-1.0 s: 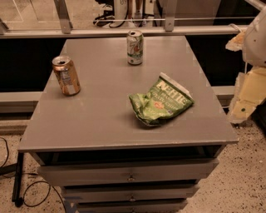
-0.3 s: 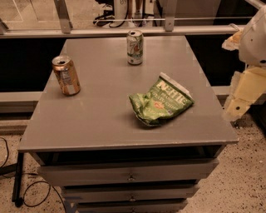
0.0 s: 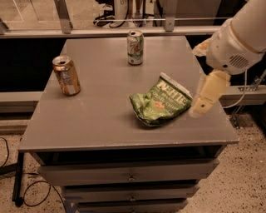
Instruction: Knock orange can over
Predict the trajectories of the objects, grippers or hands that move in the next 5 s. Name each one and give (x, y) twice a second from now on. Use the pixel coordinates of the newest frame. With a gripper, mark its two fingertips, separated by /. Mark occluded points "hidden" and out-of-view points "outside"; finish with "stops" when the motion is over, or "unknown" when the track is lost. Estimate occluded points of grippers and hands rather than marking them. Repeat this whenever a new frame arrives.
orange can: (66, 76) (66, 76) (66, 76) (66, 76) (66, 76) (66, 76) (66, 76) (72, 70) (87, 56) (103, 46) (111, 52)
robot gripper: (193, 114)/(194, 51) (147, 109)/(151, 55) (139, 108)/(144, 55) (124, 102)/(129, 52) (99, 98)/(106, 50) (76, 95)/(84, 53) (65, 94)/(74, 59) (69, 83)/(75, 62) (84, 67)/(89, 51) (103, 59)/(103, 41) (114, 64)/(111, 46)

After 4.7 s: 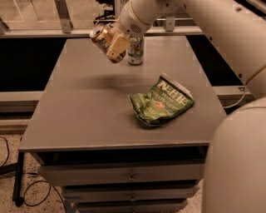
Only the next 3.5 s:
orange can: (108, 43) (112, 57) (117, 70) (117, 79) (115, 82) (114, 84) stops
robot gripper: (110, 56)/(108, 38) (116, 67)/(113, 50) (123, 79)/(117, 63) (125, 86)/(117, 70) (124, 90)/(110, 65) (127, 94)/(103, 58) (131, 95)/(108, 56) (134, 96)/(113, 55)

